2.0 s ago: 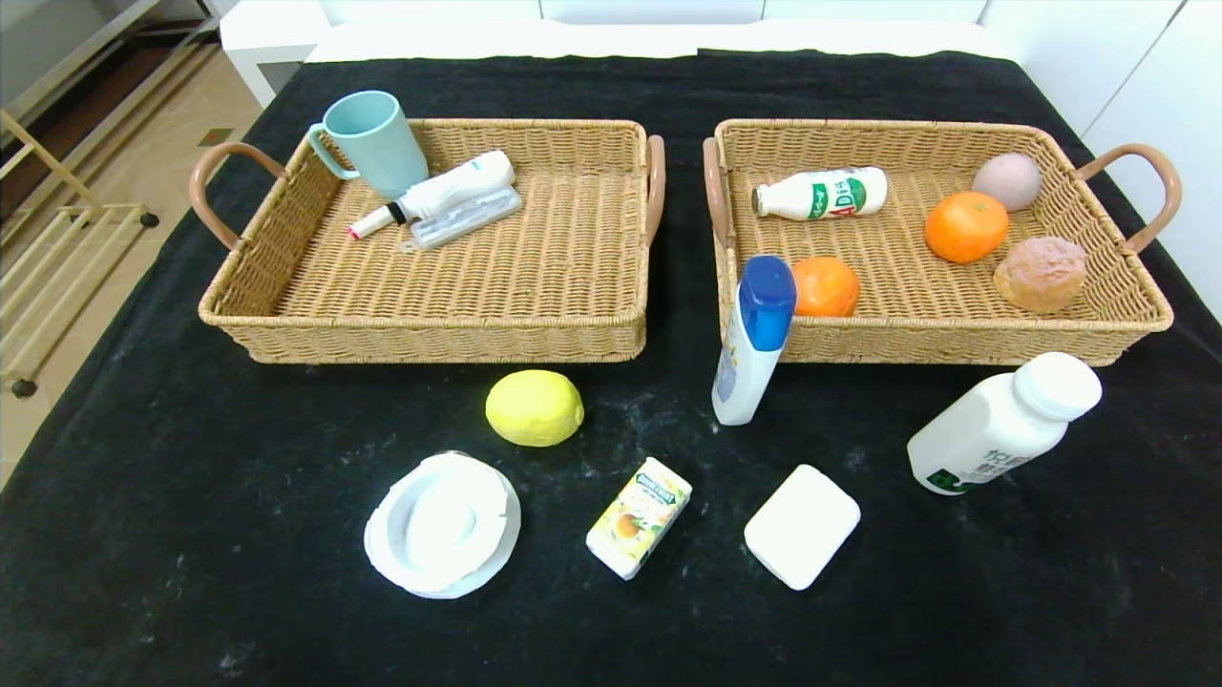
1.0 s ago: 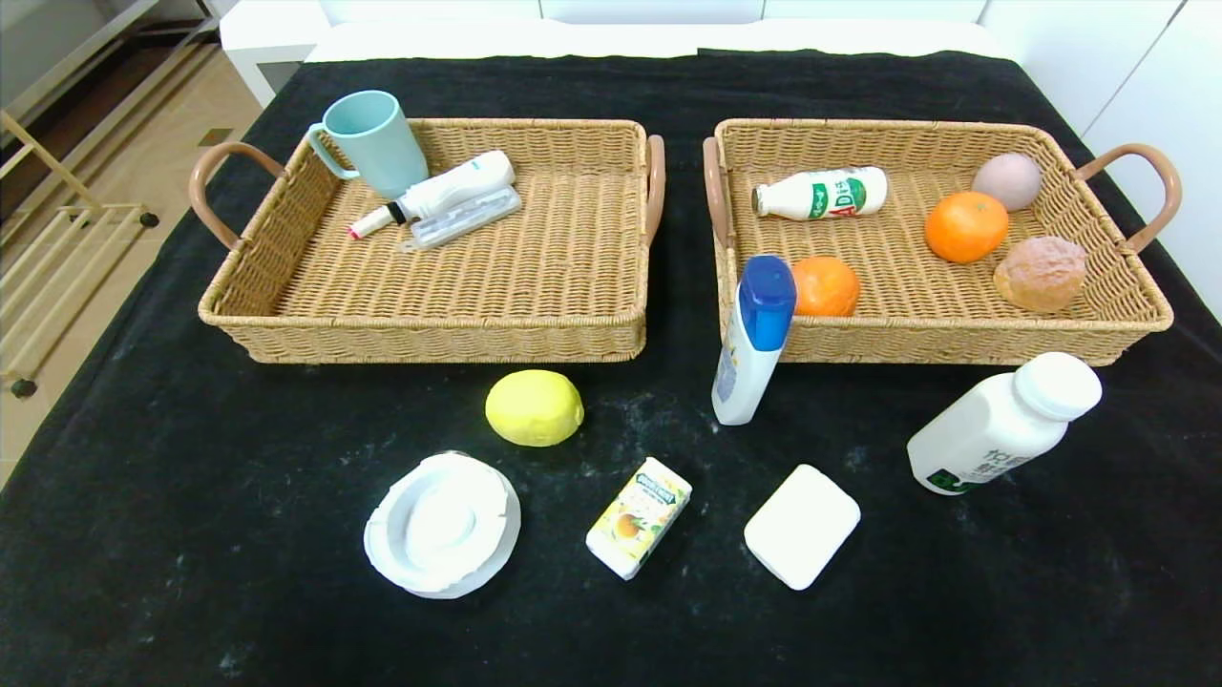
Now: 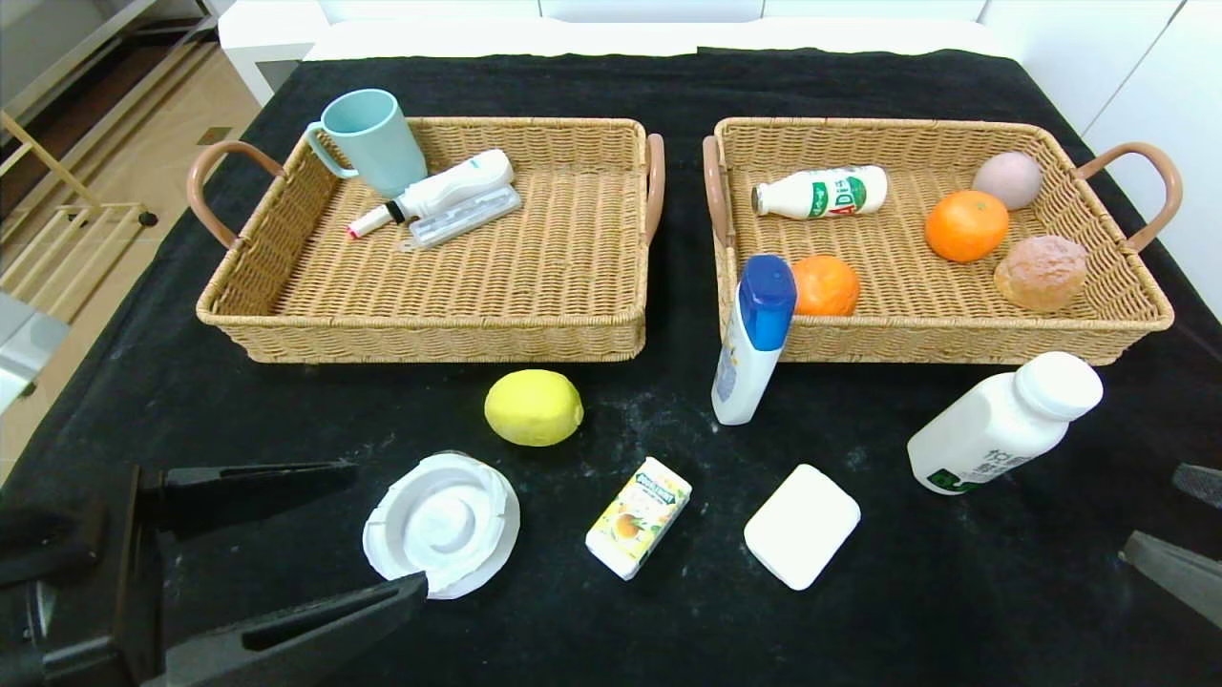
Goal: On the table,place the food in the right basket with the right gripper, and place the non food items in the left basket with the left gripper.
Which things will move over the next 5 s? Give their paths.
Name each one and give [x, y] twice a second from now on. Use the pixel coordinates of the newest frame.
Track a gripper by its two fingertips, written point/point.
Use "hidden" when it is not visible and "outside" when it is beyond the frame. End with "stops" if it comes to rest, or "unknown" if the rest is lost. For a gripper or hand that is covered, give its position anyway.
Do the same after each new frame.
large white drink bottle: [1000, 426] [1000, 426] [1000, 426] [1000, 426] [1000, 426] [1000, 426] [1000, 426] [1008, 424] [1008, 424] [1016, 414] [1056, 345]
robot's left gripper: [351, 468]/[412, 578] [354, 457]/[419, 565] [341, 460]/[403, 574] [338, 458]/[400, 574] [337, 462]/[398, 580] [331, 458]/[391, 576] [327, 458]/[387, 581] [327, 462]/[386, 591] [323, 461]/[380, 594] stops
robot's right gripper: [1137, 537]/[1187, 474] [1117, 528]/[1174, 470] [1108, 502]/[1189, 464] [1006, 464]/[1107, 436] [964, 420]/[1075, 407] [945, 398]/[1053, 390] [942, 395]/[1051, 390] [963, 397]/[1022, 394] [961, 399]/[1020, 396] [966, 397]/[1024, 393] [1008, 327]/[1070, 323]

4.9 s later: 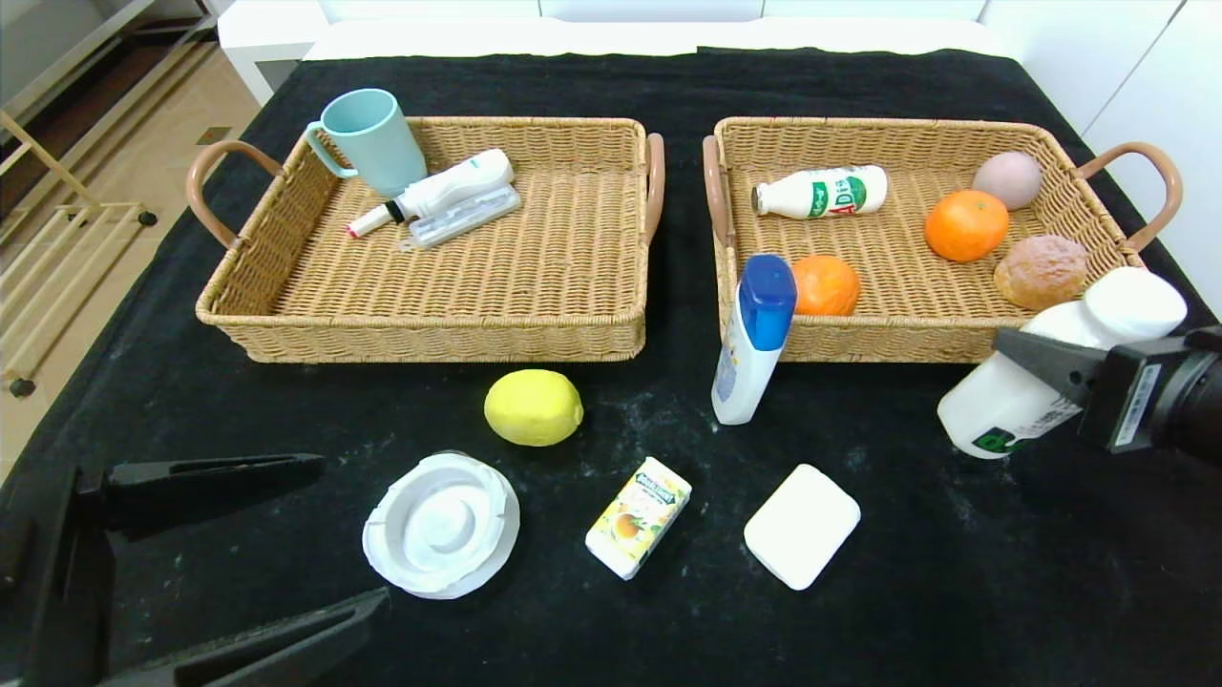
large white drink bottle: [1056, 365] [1059, 217] [1017, 173] [975, 184] [958, 197] [942, 211] [922, 227] stops
robot's left gripper: [320, 461]/[378, 595] [316, 458]/[372, 593] [306, 452]/[360, 590] [302, 451]/[356, 590] [304, 453]/[357, 593] [303, 454]/[357, 597] [303, 457]/[357, 602] [291, 456]/[343, 609] [261, 447]/[307, 614] stops
robot's right gripper: [1000, 344]/[1061, 339] [1030, 182]/[1096, 184] [981, 137]/[1044, 141] [940, 155]/[996, 159] [926, 171]/[980, 175] [913, 174]/[985, 179] [919, 168]/[1011, 175] [938, 220]/[1046, 219] [904, 365]/[1008, 334] [832, 459]/[929, 396] [732, 423]/[842, 372]

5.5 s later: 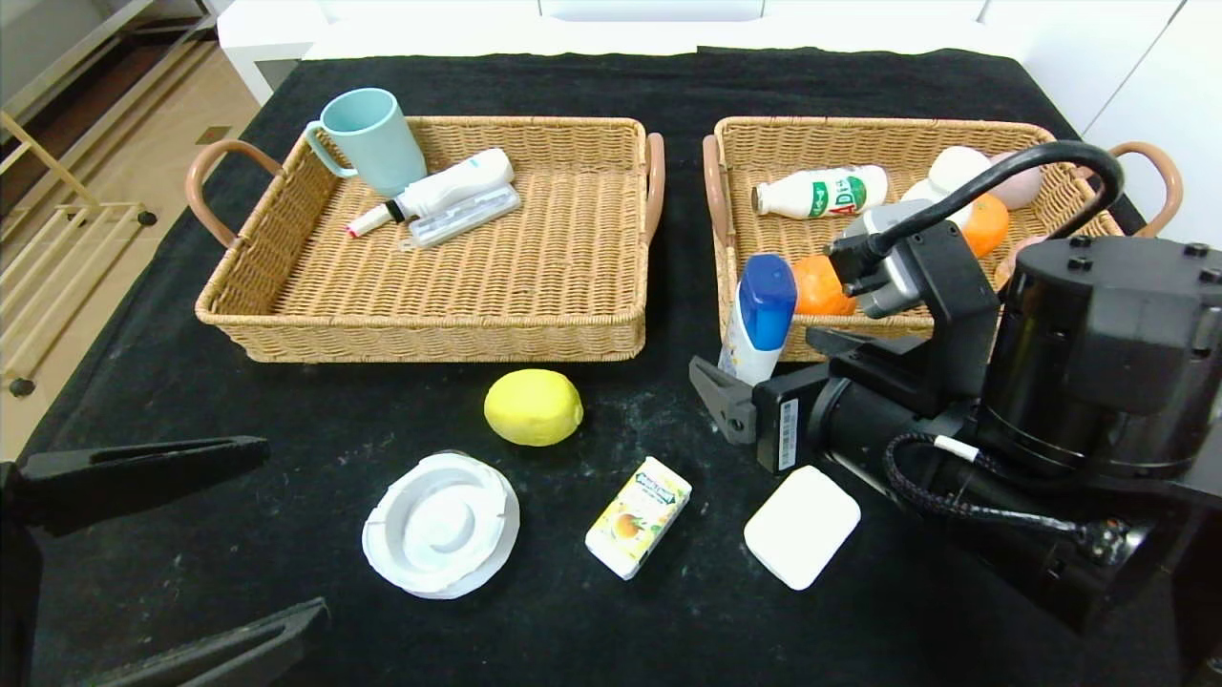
shampoo bottle with blue cap: [752, 342] [752, 342] [752, 342] [754, 341] [763, 335] [774, 313] [785, 290] [763, 233] [706, 160] [651, 158] [622, 161]
robot's left gripper: [262, 443]/[313, 602] [264, 443]/[315, 601] [266, 445]/[318, 602] [269, 446]/[321, 603] [269, 446]/[321, 603] [273, 450]/[326, 606] stops
robot's right gripper: [700, 369]/[813, 338] [695, 337]/[804, 317] [698, 335]/[803, 318] [695, 333]/[799, 317] [726, 333]/[767, 326] [726, 334]/[764, 328] [735, 331]/[774, 323] [732, 229]/[776, 224] [650, 154]/[697, 154] [590, 155]/[635, 155] [575, 156]/[618, 156]

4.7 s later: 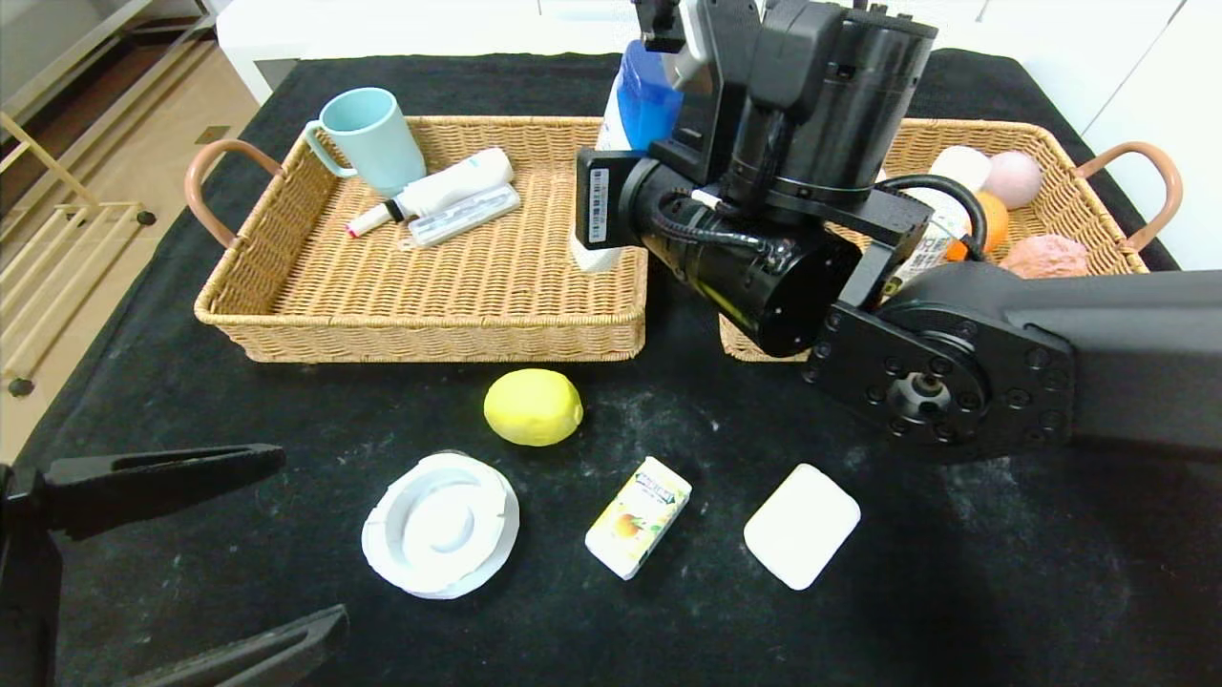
shampoo bottle with blue cap: [626, 156] [618, 164] [617, 170] [608, 225] [617, 230] [617, 229] [618, 229] [618, 229] [624, 229] stops
robot's right gripper: [581, 152]/[626, 152] [581, 159]/[623, 159] [580, 165]/[621, 165] [558, 170]/[633, 169] [543, 179]/[645, 174] [568, 217]/[684, 204] [682, 266]/[797, 246] [789, 323]/[910, 306] [817, 378]/[942, 388] [797, 413]/[920, 437] [775, 439]/[893, 485]

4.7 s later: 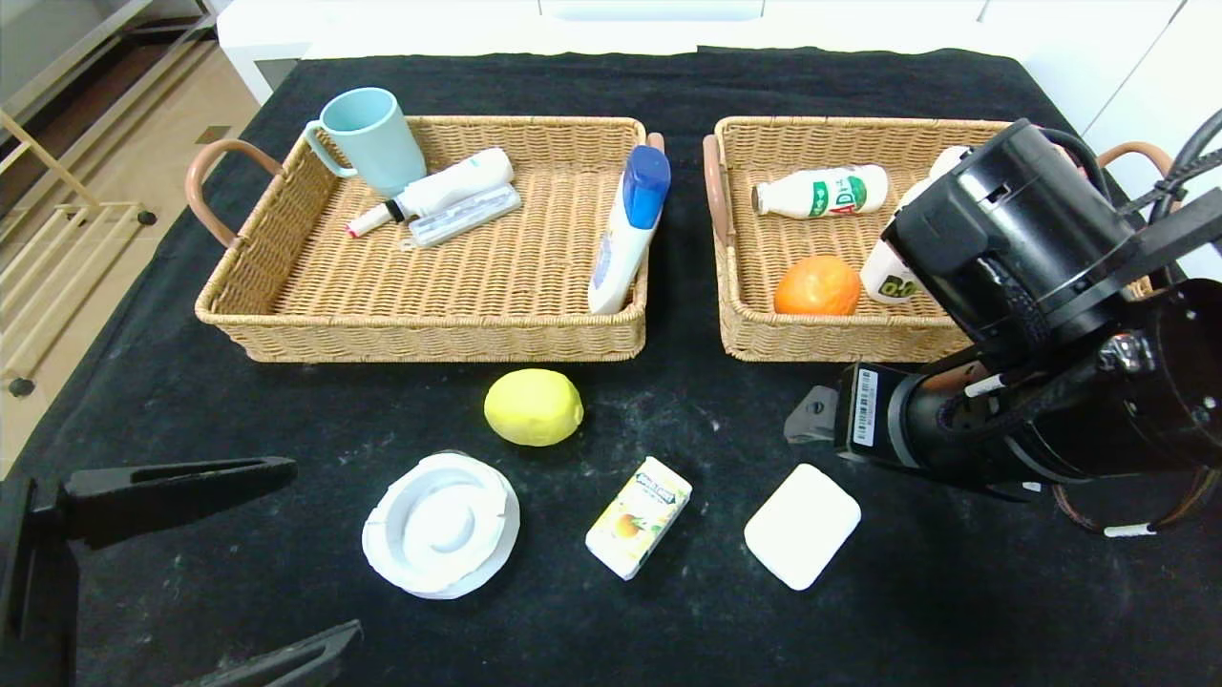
white soap bar: [802, 525] [802, 525] [802, 525] [802, 525] [802, 525] [804, 528] [808, 534] [809, 535] [823, 544] [785, 475] [689, 398]
robot's left gripper: [290, 464]/[348, 624] [291, 465]/[349, 626] [291, 465]/[348, 627] [291, 467]/[349, 629] [291, 468]/[349, 629] [295, 472]/[353, 633] [295, 472]/[353, 634] [296, 473]/[353, 634] [291, 472]/[348, 636] [288, 469]/[345, 634] [265, 450]/[318, 618]
robot's right gripper: [791, 427]/[914, 463] [764, 453]/[880, 501] [762, 471]/[877, 527] [753, 492]/[867, 546] [741, 494]/[853, 548] [753, 508]/[836, 547] [758, 511]/[825, 543] [758, 511]/[825, 544] [774, 520]/[851, 548] [737, 452]/[822, 475] [626, 390]/[711, 397]

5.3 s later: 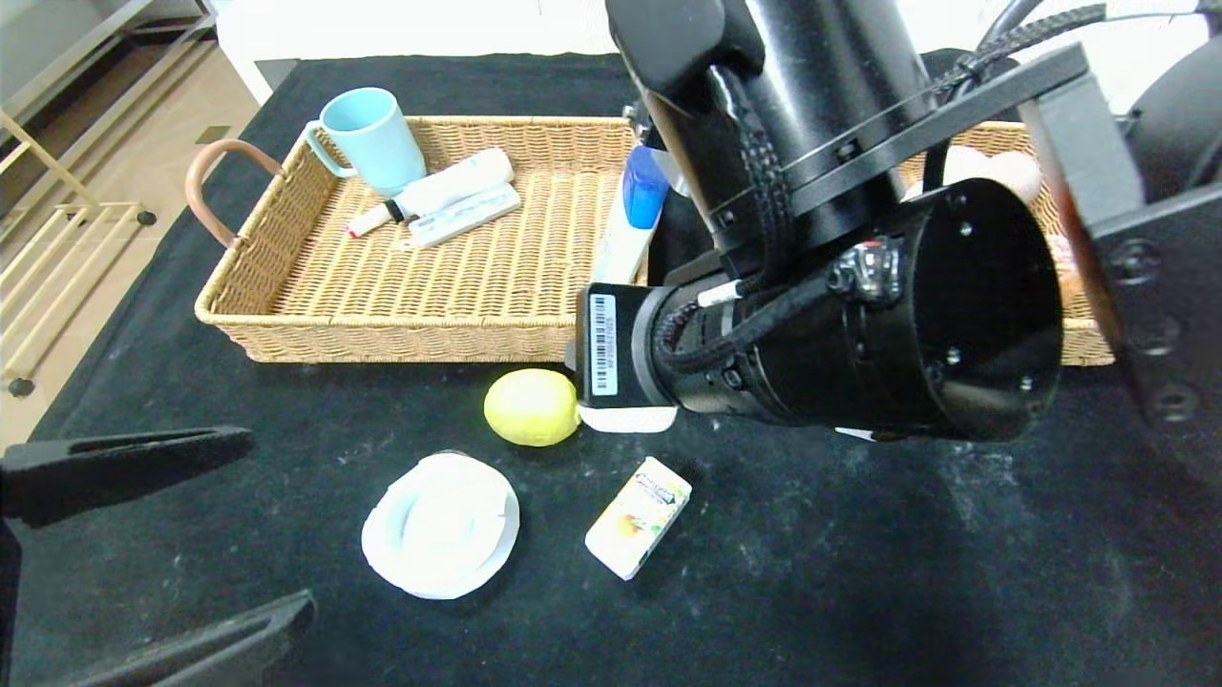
white soap bar: [630, 355] [579, 293] [546, 250] [541, 237] [540, 246] [538, 260] stops
robot's left gripper: [241, 429]/[296, 586] [183, 386]/[242, 532] [177, 394]/[232, 549] [184, 402]/[240, 560] [192, 409]/[248, 570] [198, 414]/[254, 574] [197, 414]/[254, 574] [196, 414]/[252, 574] [214, 422]/[273, 579] [235, 428]/[298, 578] [242, 431]/[306, 580]
robot's right gripper: [571, 347]/[657, 349] [509, 293]/[591, 290] [507, 259]/[583, 248] [512, 250]/[583, 238] [508, 246]/[583, 234] [495, 248]/[596, 231] [478, 260]/[597, 238] [507, 323]/[633, 289] [594, 380]/[720, 351] [657, 434]/[784, 423] [633, 442]/[763, 447]

